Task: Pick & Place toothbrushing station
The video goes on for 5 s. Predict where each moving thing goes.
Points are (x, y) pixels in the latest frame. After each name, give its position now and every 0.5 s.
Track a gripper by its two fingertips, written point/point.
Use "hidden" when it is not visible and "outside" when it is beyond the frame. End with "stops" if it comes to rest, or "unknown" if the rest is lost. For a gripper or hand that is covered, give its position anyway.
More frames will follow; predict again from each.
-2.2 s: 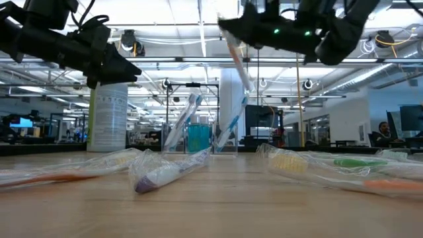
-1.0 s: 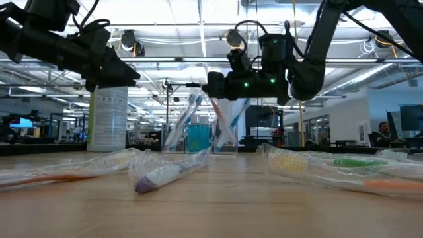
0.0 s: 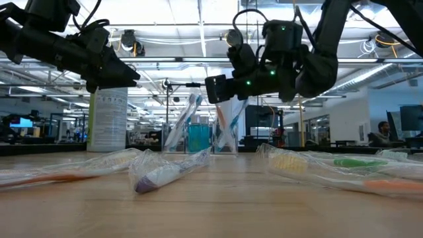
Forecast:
robot's left gripper: (138, 83)/(141, 76) (138, 83)/(141, 76) (138, 83)/(141, 76) (138, 83)/(141, 75) (138, 84)/(141, 74) (138, 81)/(140, 69) (146, 72)/(148, 58) (171, 87)/(177, 74) (135, 136)/(144, 120) (127, 170)/(138, 159) (130, 169)/(135, 165)
robot's right gripper: (213, 90)/(222, 88) (227, 88)/(237, 84) (229, 69)/(239, 67) (243, 60)/(251, 55) (285, 93)/(286, 93) (290, 120)/(290, 118) (275, 111)/(277, 111) stops

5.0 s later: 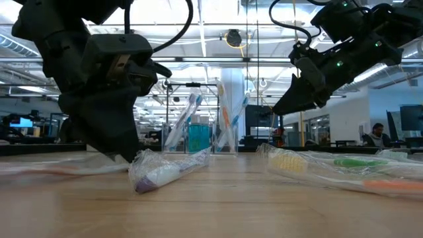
wrapped orange toothbrush: (61, 169) (100, 137) (140, 105) (179, 73) (185, 100) (184, 113) (181, 119) stops
robot's left gripper: (130, 169)/(135, 165) (155, 149)/(156, 148) (189, 48)/(190, 47) (191, 49)/(191, 49) (198, 71)/(199, 71) (200, 79)/(201, 79) (192, 92)/(193, 92) (192, 94)/(193, 94) (189, 93)/(196, 95) (183, 70)/(191, 72) (169, 75)/(175, 75)

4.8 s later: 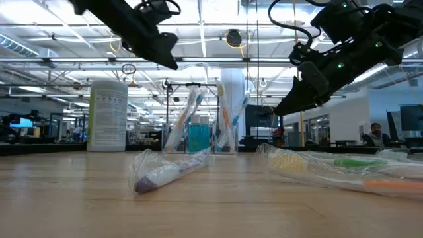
wrapped green toothbrush: (337, 158) (337, 158) (337, 158) (337, 158) (337, 158) (337, 158) (318, 139) (275, 93) (242, 66) (220, 86) (220, 109)
robot's left gripper: (172, 65)/(179, 67) (172, 83)/(178, 76) (171, 82)/(177, 74) (172, 81)/(177, 74) (172, 81)/(177, 75) stops
robot's right gripper: (275, 112)/(278, 114) (276, 113)/(279, 114) (274, 111)/(277, 112) (288, 124)/(288, 127) (289, 151)/(287, 151) (288, 169)/(287, 167) (271, 149)/(271, 149) (244, 56)/(244, 57) (222, 31)/(223, 32) (200, 53)/(201, 54) (201, 75)/(201, 75)

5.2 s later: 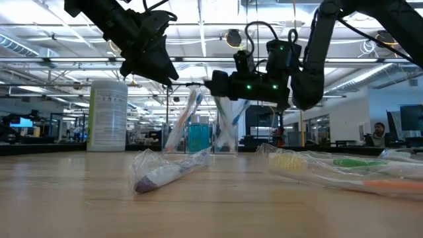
wrapped orange toothbrush: (182, 118) (192, 119) stops
wrapped green toothbrush: (223, 116) (228, 119) (229, 119) (231, 119) (231, 118) (231, 117) (231, 117) (232, 117) (234, 118) stops
clear acrylic toothbrush holder: (200, 139) (210, 139) stops
robot's right gripper: (208, 84)/(208, 84) (209, 88)/(210, 89) (214, 91)/(219, 90) (227, 85)/(236, 81) (230, 83)/(238, 80) (217, 64)/(224, 64) (221, 80)/(226, 81) (224, 81)/(224, 81) (229, 85)/(229, 85) (231, 85)/(234, 84) (232, 71)/(239, 69)

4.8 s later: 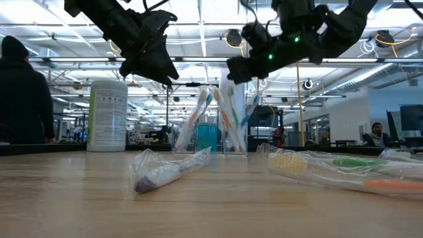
wrapped purple toothbrush: (169, 171) (169, 171) (169, 171) (169, 171) (169, 171) (173, 170) (153, 173) (141, 175) (147, 172) (150, 152) (184, 110)
robot's left gripper: (172, 83)/(178, 77) (172, 83)/(178, 77) (172, 84)/(178, 76) (166, 82)/(173, 71) (193, 126)/(203, 116) (201, 159)/(212, 150) (201, 161)/(211, 151) (201, 156)/(208, 149) (204, 154)/(207, 152) (210, 142)/(210, 142) (205, 78)/(205, 78)
robot's right gripper: (230, 76)/(236, 74) (240, 81)/(246, 78) (244, 83)/(248, 80) (247, 86)/(252, 84) (249, 91)/(253, 89) (249, 91)/(253, 90) (249, 92)/(253, 90) (249, 92)/(253, 90) (249, 92)/(253, 90) (250, 92)/(254, 90) (252, 95)/(256, 93)

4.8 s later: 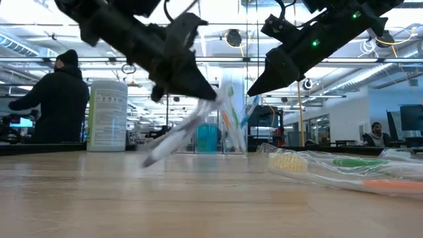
wrapped purple toothbrush: (183, 130) (184, 81) (185, 93) (185, 105) (186, 115) stops
robot's left gripper: (215, 98)/(215, 98) (191, 50)/(191, 50) (183, 46)/(183, 46) (188, 77)/(188, 77) (194, 91)/(194, 91) (192, 92)/(194, 93) (183, 78)/(191, 82) (177, 64)/(184, 61) (173, 84)/(177, 80) (177, 89)/(182, 86) (177, 88)/(183, 85)
robot's right gripper: (250, 93)/(254, 91) (257, 105)/(261, 103) (263, 109)/(267, 108) (265, 111)/(269, 110) (265, 111)/(269, 110) (265, 111)/(269, 110) (264, 112)/(268, 111) (263, 110)/(267, 111) (266, 116)/(266, 120) (289, 139)/(289, 147) (296, 149)/(298, 156)

